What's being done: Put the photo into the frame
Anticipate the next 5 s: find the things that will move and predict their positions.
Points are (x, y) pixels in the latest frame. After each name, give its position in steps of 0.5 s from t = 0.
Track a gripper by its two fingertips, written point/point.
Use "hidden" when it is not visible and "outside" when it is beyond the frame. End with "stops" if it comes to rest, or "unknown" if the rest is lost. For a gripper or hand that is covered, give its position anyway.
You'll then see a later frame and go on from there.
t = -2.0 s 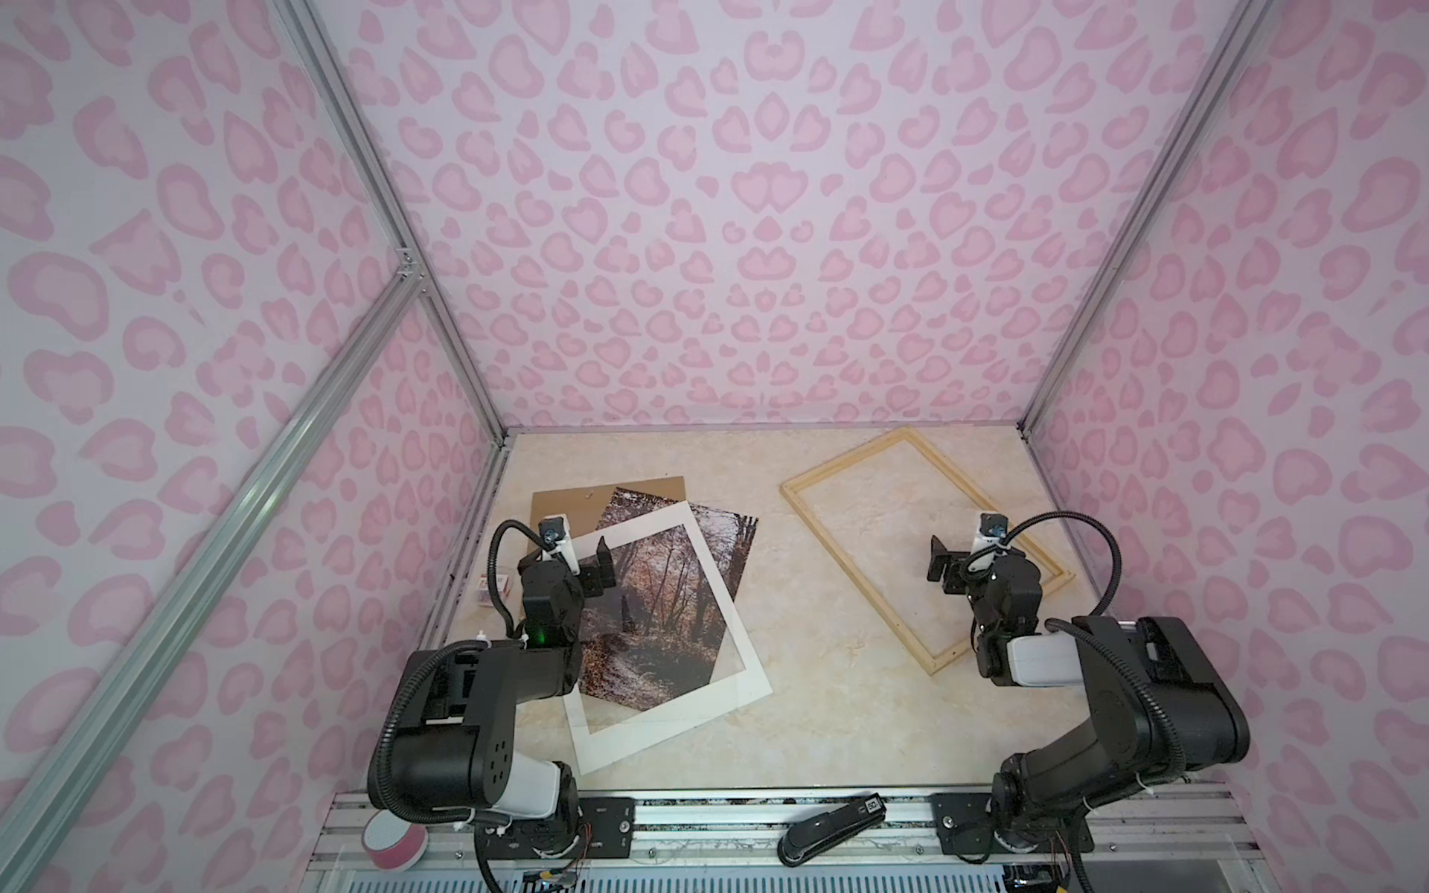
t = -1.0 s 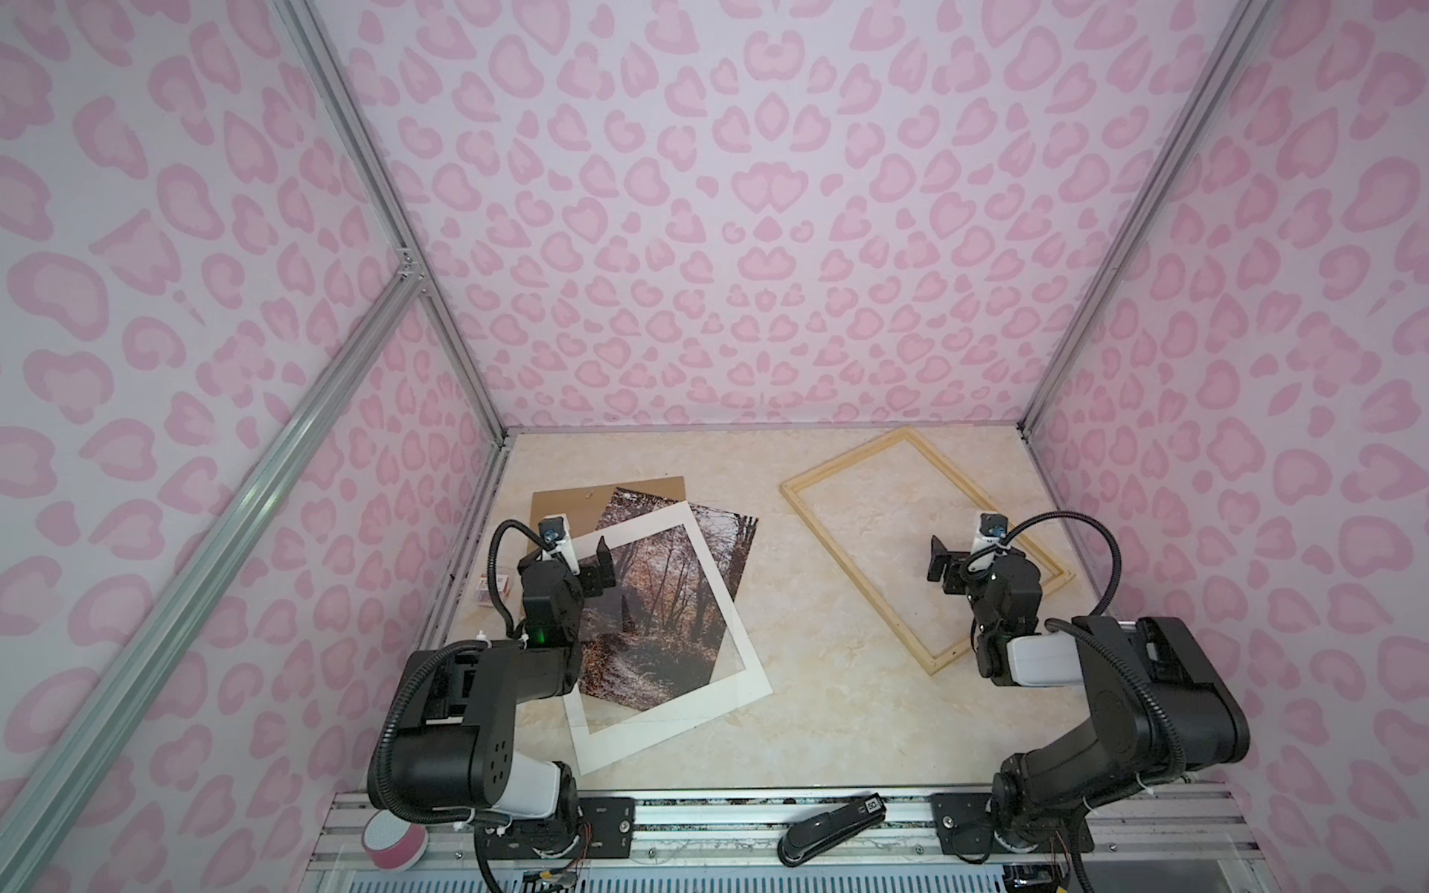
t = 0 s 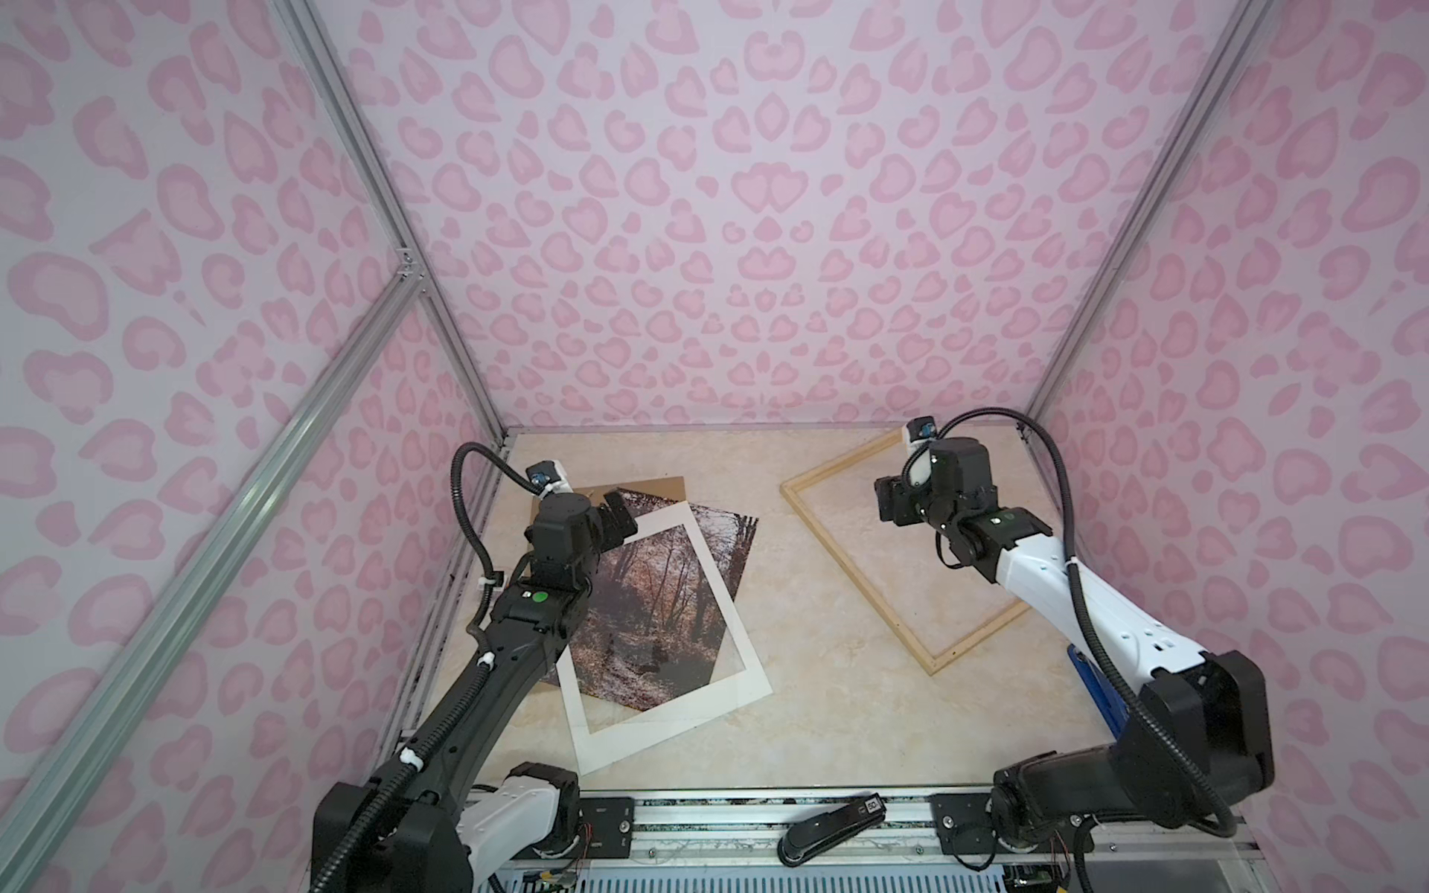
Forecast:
robot's left gripper: (561, 514)/(614, 492) (571, 536)/(624, 516) (572, 537)/(626, 518) (569, 540)/(624, 522) (566, 542)/(622, 525) (565, 545)/(621, 528) (600, 546)/(652, 528) (753, 535)/(802, 526) (797, 560)/(843, 554) stops
robot's right gripper: (879, 484)/(926, 475) (832, 549)/(856, 541) (835, 564)/(852, 557) (833, 559)/(846, 554) (828, 551)/(838, 547) (813, 536)/(821, 534) (816, 509)/(839, 510) (958, 507)/(992, 513) (986, 524)/(1018, 534) (980, 539)/(1003, 548) (981, 558)/(997, 565)

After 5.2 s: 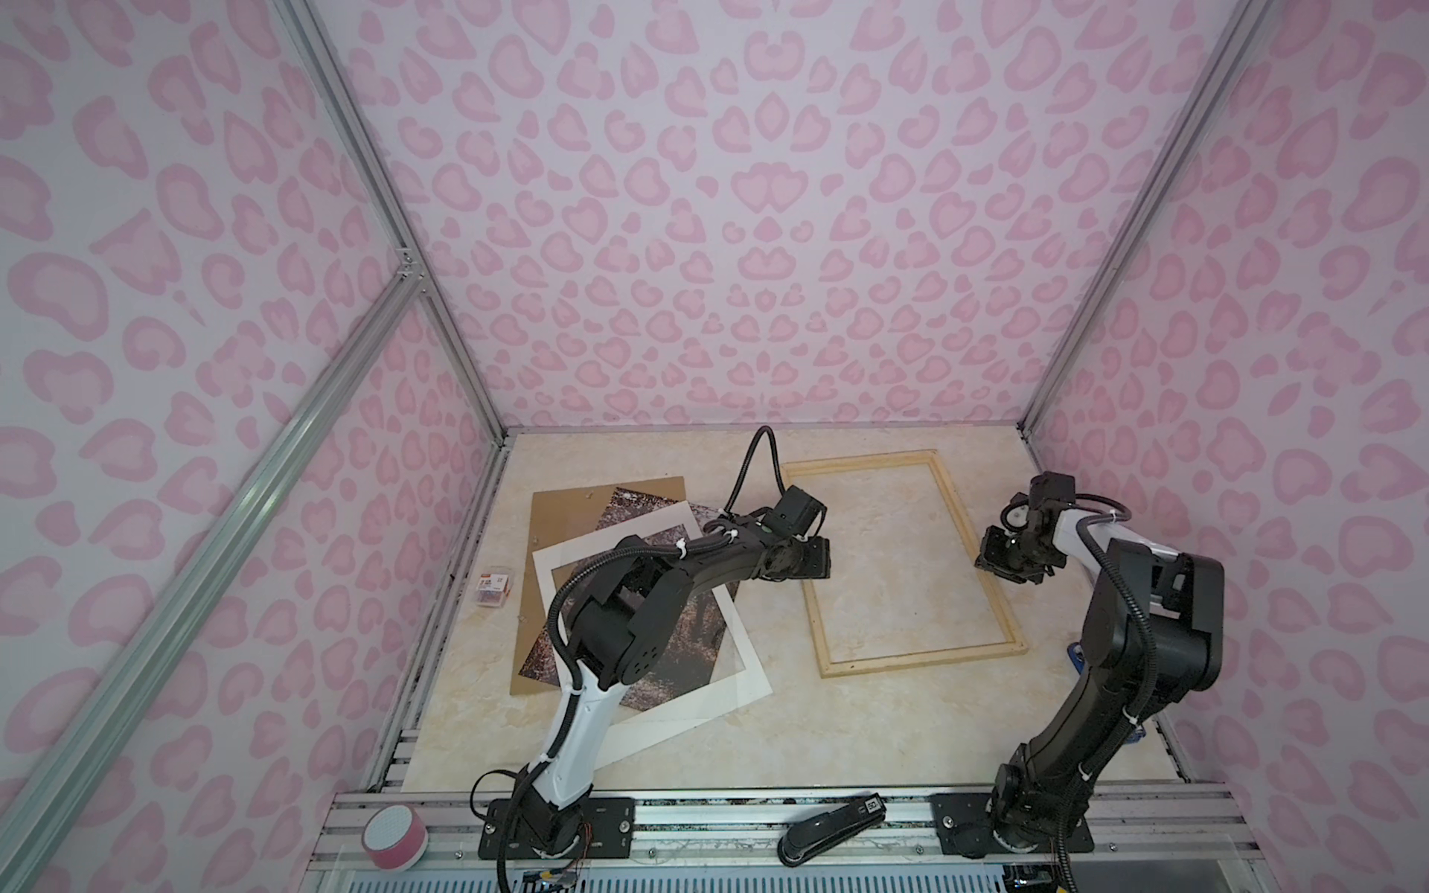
light wooden picture frame: (895, 551) (888, 555) (878, 557) (863, 553) stops
robot's left gripper: (802, 565)/(832, 564) (798, 569)/(822, 569) (790, 572)/(809, 572) (767, 565)/(786, 567) (754, 558)/(792, 563) (650, 562)/(692, 556) (618, 591)/(661, 581) stops
robot's right gripper: (977, 564)/(990, 570) (981, 580)/(991, 584) (969, 574)/(976, 577) (949, 571)/(956, 573) (947, 568)/(966, 574) (879, 516)/(907, 519) (740, 548)/(764, 550) (714, 556)/(737, 559) (708, 562)/(731, 564) stops

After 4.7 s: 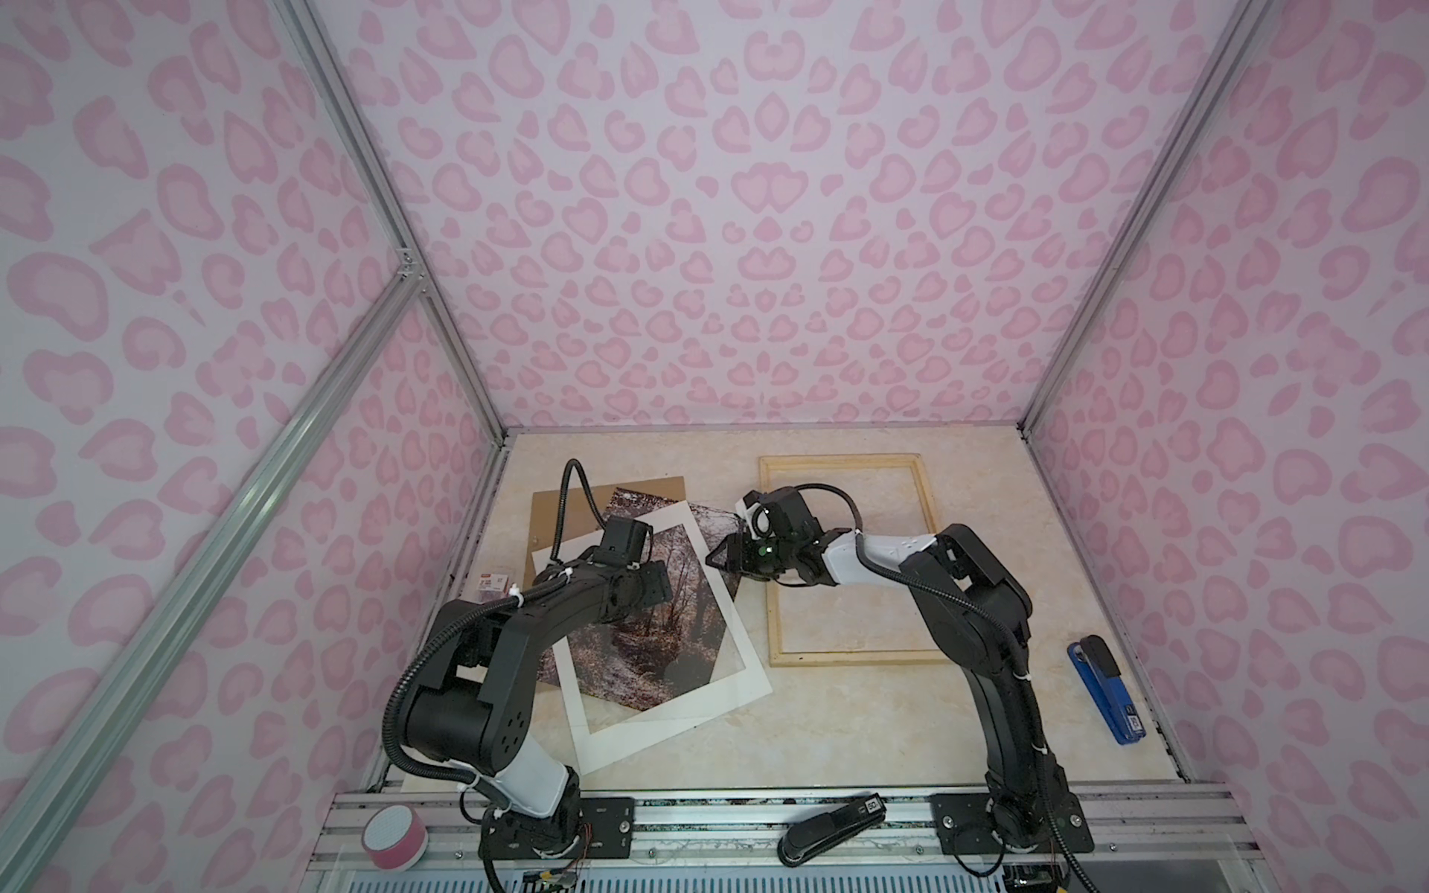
white mat border: (641, 623) (643, 621) (643, 621) (646, 617) (647, 619) (647, 621) (647, 621) (647, 621) (660, 606) stops
clear glazing sheet: (647, 607) (647, 603) (647, 603) (662, 588) (674, 585) (683, 588) (687, 588) (691, 586) (714, 572) (735, 568) (745, 568)
robot's left gripper: (626, 598)/(665, 586) (629, 595)/(667, 583) (632, 592)/(669, 580) (636, 584)/(675, 571) (597, 573)/(638, 556) (588, 588)/(627, 570) (599, 586)/(637, 570) (613, 571)/(649, 554) (613, 572)/(648, 553) (622, 569)/(657, 551) (646, 568)/(681, 553)
robot's right gripper: (706, 561)/(725, 565) (705, 553)/(721, 559) (704, 558)/(715, 563) (717, 549)/(717, 549) (741, 535)/(741, 535) (751, 547)/(751, 547) (752, 547)/(752, 547) (753, 547)/(753, 547) (785, 535)/(785, 535) (813, 537)/(813, 537) (827, 545)/(827, 545)

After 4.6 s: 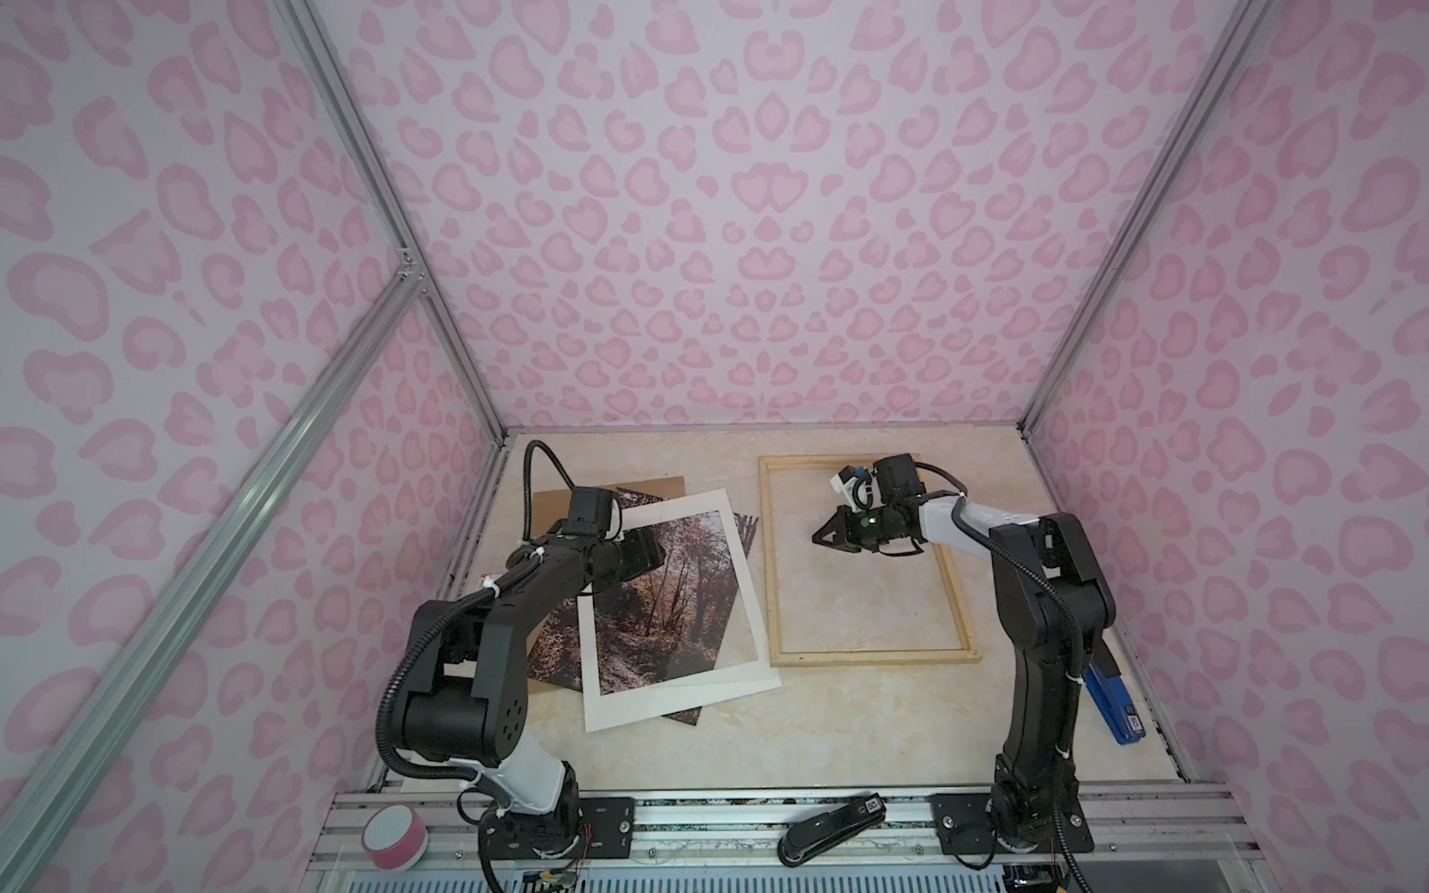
clear glazing sheet: (739, 567) (747, 568) (754, 569) (760, 569) (762, 566) (767, 561) (774, 553) (782, 545) (786, 539) stops
robot's left gripper: (629, 570)/(664, 553) (650, 569)/(684, 555) (666, 566)/(695, 553) (683, 555)/(693, 550) (691, 551)/(691, 551) (698, 547)/(698, 547) (708, 538)/(708, 538) (713, 520)/(714, 520) (717, 511)/(717, 510) (718, 505)/(718, 505) (720, 499)/(720, 499)
robot's right gripper: (816, 539)/(817, 539) (829, 546)/(829, 546) (831, 549)/(831, 549) (831, 548)/(831, 548) (830, 545)/(837, 547) (840, 540)/(842, 541) (845, 534)/(853, 538) (851, 522)/(856, 526) stops

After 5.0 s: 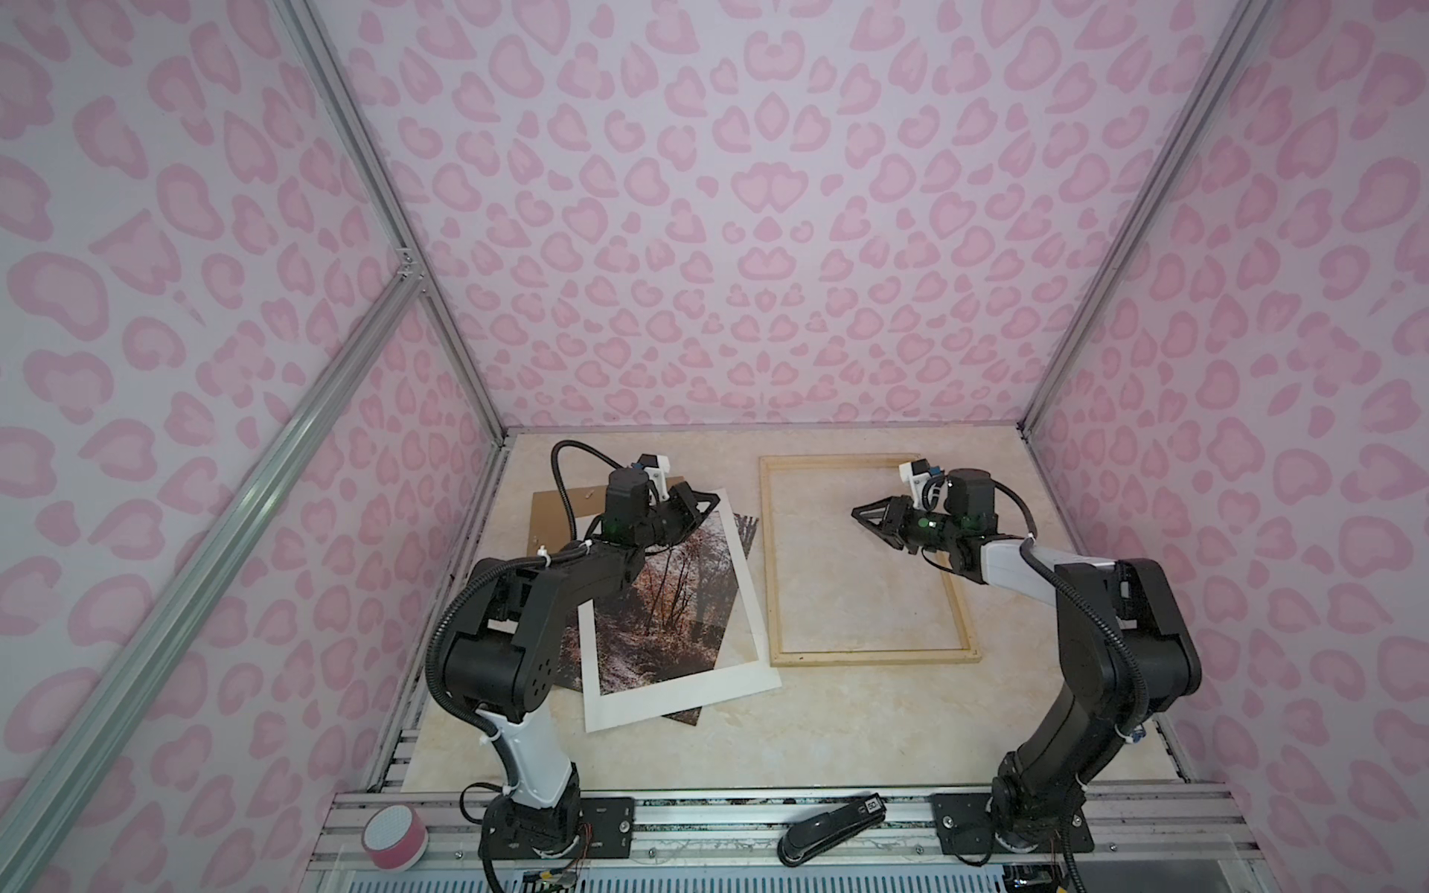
clear glazing sheet: (786, 534) (795, 531) (804, 527) (817, 532) (828, 539) (835, 543) (840, 547) (842, 547) stops
robot's left gripper: (720, 499)/(720, 499) (722, 499)/(723, 499) (734, 502)/(737, 500) (748, 508)/(750, 505) (763, 520)/(767, 517) (760, 527)/(772, 517) (755, 534)/(769, 524) (757, 537)/(772, 528) (765, 538)/(779, 529) (766, 541)/(782, 532) (778, 508)/(803, 500)
robot's right gripper: (852, 512)/(858, 518) (854, 505)/(858, 510) (875, 492)/(875, 492) (882, 509)/(882, 509) (892, 514)/(892, 515) (902, 522)/(902, 522) (910, 524)/(910, 524) stops

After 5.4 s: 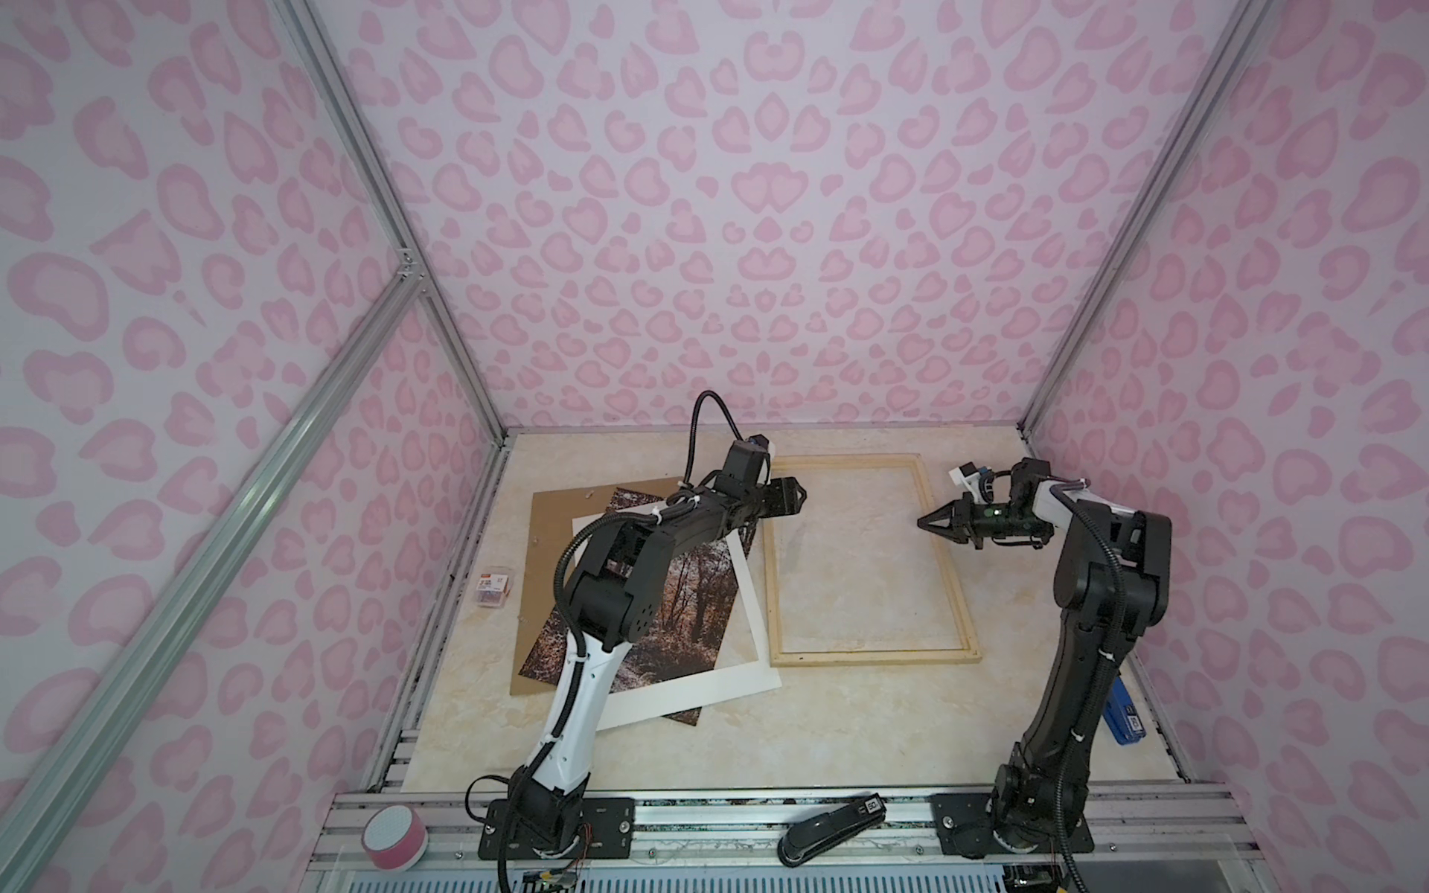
robot's right gripper: (919, 524)/(919, 524) (918, 523)/(918, 524) (919, 522)/(920, 522) (927, 524)/(927, 524) (927, 531)/(927, 531) (928, 525)/(929, 525) (924, 521)/(924, 522) (919, 517)/(919, 517) (914, 505)/(914, 505) (900, 500)/(900, 500) (898, 505)/(898, 505)

